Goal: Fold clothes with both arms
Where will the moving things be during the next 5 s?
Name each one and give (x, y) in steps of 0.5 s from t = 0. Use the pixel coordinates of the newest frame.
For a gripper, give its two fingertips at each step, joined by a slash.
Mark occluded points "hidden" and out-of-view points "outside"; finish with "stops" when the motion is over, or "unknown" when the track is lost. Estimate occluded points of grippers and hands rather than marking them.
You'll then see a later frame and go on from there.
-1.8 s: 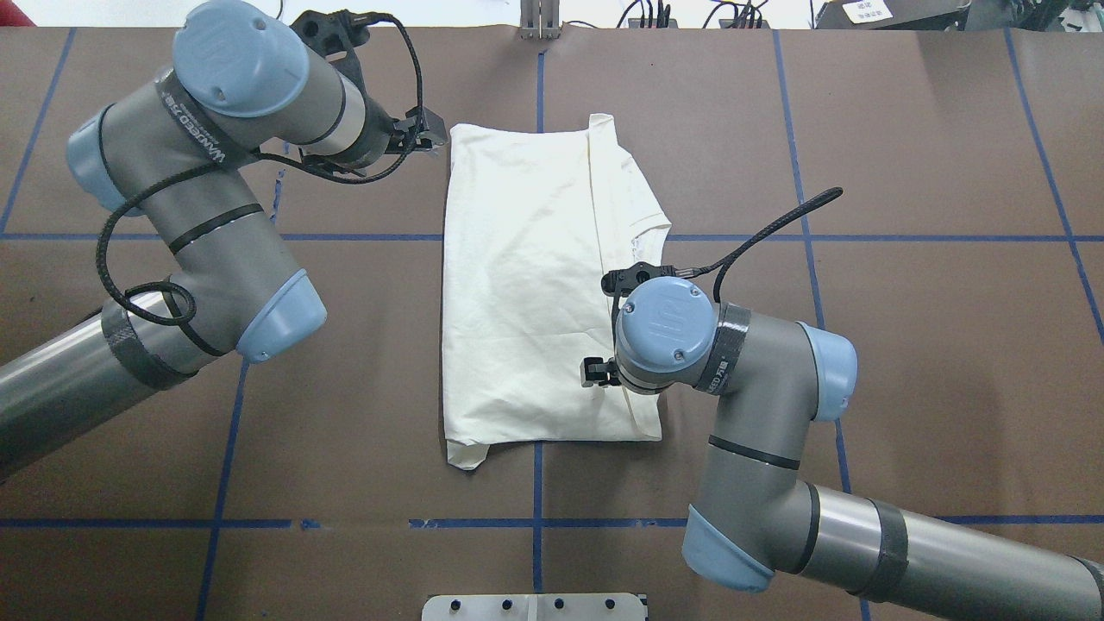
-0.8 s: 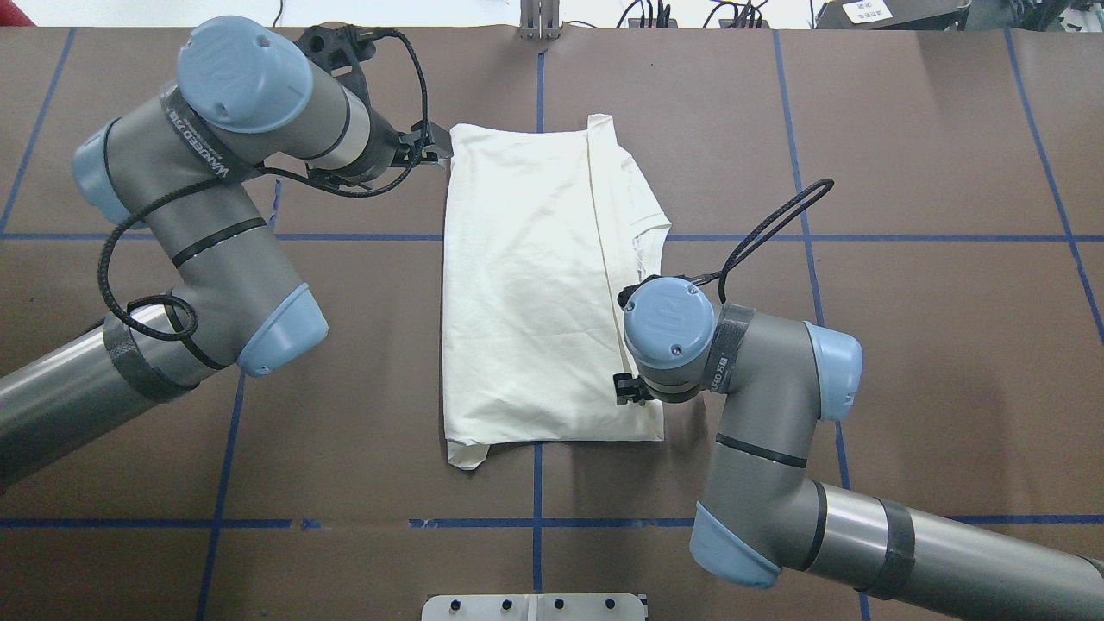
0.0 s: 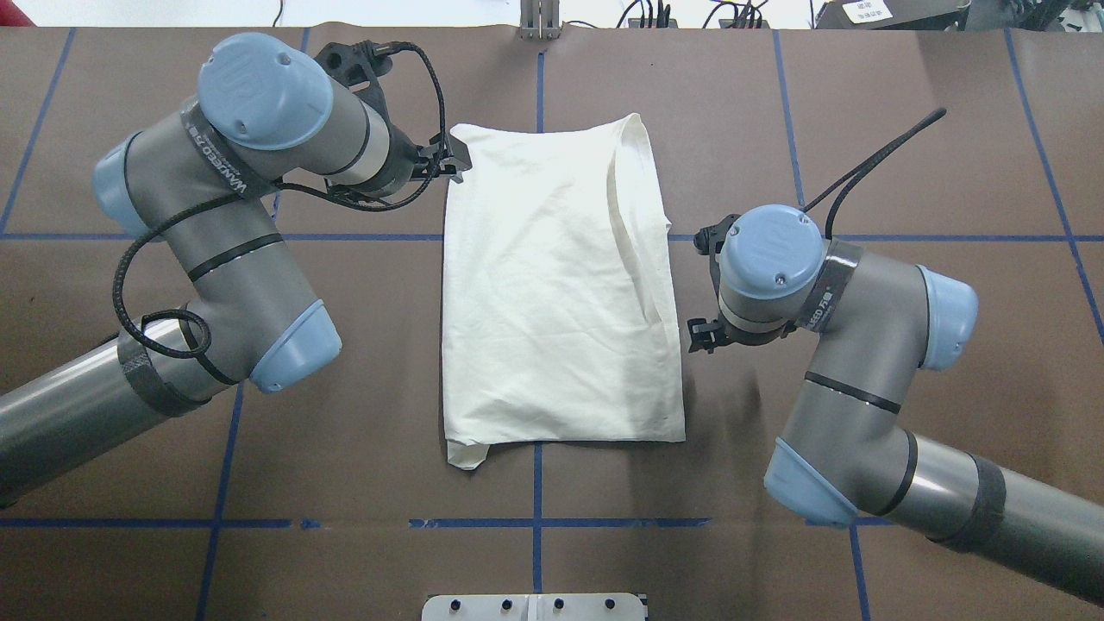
robot's left gripper: (391, 195)/(456, 176) (388, 197)/(453, 177) (394, 259)/(454, 230) (432, 390)/(485, 349) (437, 438)/(487, 398) (438, 447)/(484, 410) (443, 451)/(478, 423) (459, 442)/(468, 435) (471, 439)/(474, 437) stops
robot's right gripper: (709, 344)/(775, 330) (636, 266)/(699, 252) (599, 259)/(661, 249) (599, 269)/(664, 264) (600, 270)/(665, 266) (602, 266)/(668, 263) (605, 265)/(670, 262) (609, 265)/(674, 261) (616, 273)/(682, 275) (615, 332)/(678, 361) (623, 393)/(679, 431)

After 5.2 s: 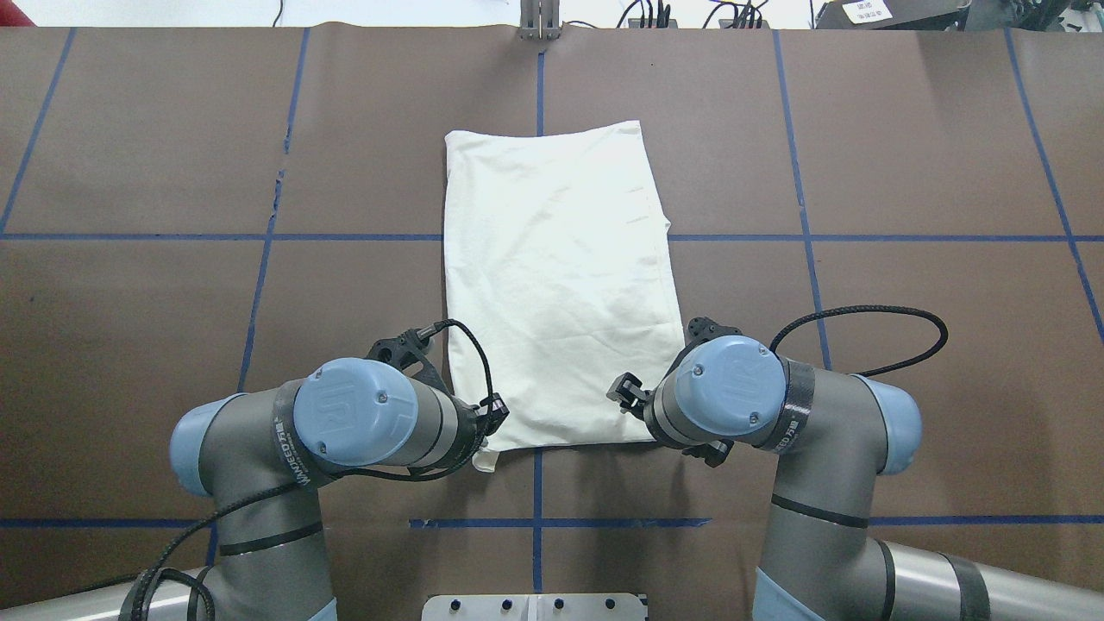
cream white shirt: (561, 291) (561, 291) (561, 291) (561, 291) (561, 291) (561, 291) (561, 291) (560, 297) (556, 330) (555, 325) (554, 289)
robot's left gripper: (478, 440)/(481, 438) (481, 440)/(484, 438) (482, 440)/(485, 438) (482, 440)/(485, 439) (481, 441)/(484, 439) (482, 440)/(485, 439) (483, 440)/(486, 438) (485, 441)/(488, 439) (495, 490)/(498, 488) (499, 486)/(503, 484) (481, 329)/(484, 327)
robot's right gripper: (628, 406)/(684, 443) (630, 424)/(687, 460) (625, 424)/(682, 460) (628, 421)/(685, 456) (631, 425)/(673, 451) (632, 423)/(664, 443) (638, 421)/(646, 426) (639, 418)/(641, 419) (646, 459)/(648, 460) (634, 432)/(636, 433) (633, 283)/(635, 284)

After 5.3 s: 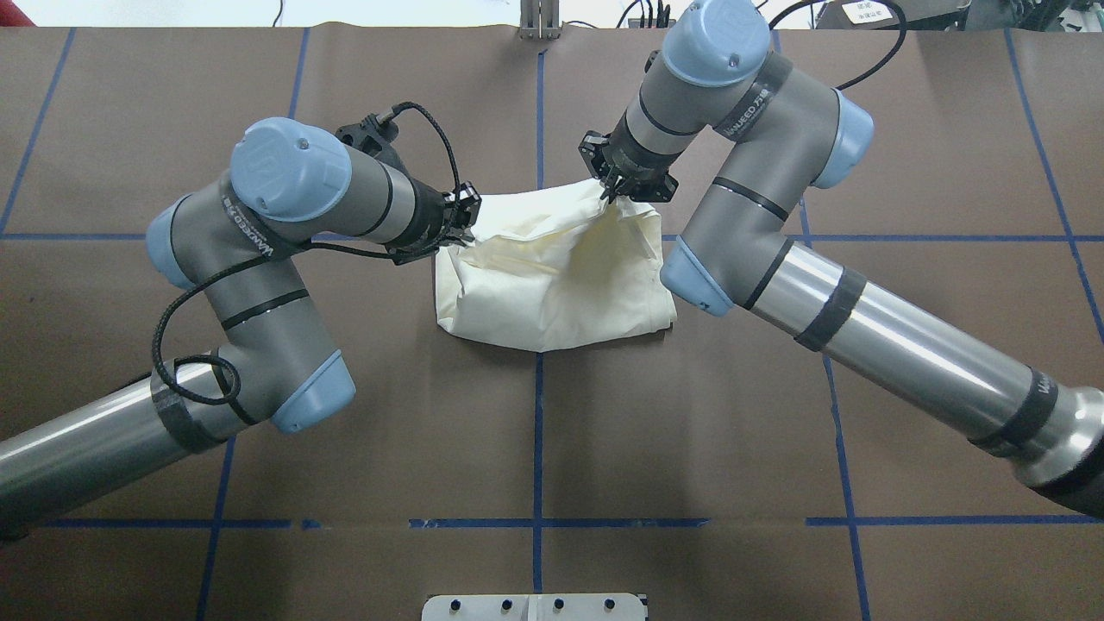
robot's left gripper: (466, 241)/(469, 239) (444, 197)/(455, 189) (416, 188)/(460, 156) (436, 240)/(482, 204) (461, 285)/(503, 250) (462, 311)/(503, 279) (449, 318)/(494, 283) (447, 319)/(493, 284) (409, 303)/(455, 270) (301, 262)/(355, 239) (107, 171)/(183, 169)
robot's right gripper: (609, 201)/(610, 202) (609, 182)/(619, 188) (603, 159)/(647, 182) (647, 118)/(703, 141) (683, 111)/(741, 128) (689, 109)/(747, 127) (697, 109)/(755, 127) (708, 107)/(766, 125) (773, 118)/(832, 135) (891, 151)/(953, 160) (1052, 189)/outside

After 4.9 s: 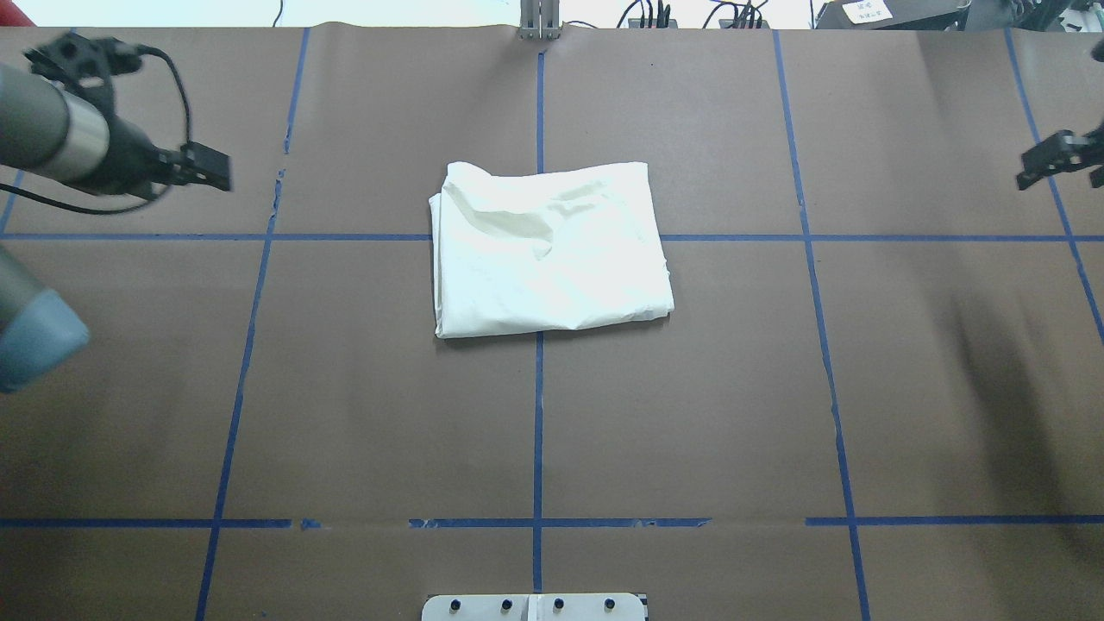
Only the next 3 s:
robot's left gripper: (153, 191)/(224, 184) outside outside outside outside stops
robot's right gripper: (1022, 183)/(1089, 181) outside outside outside outside outside outside

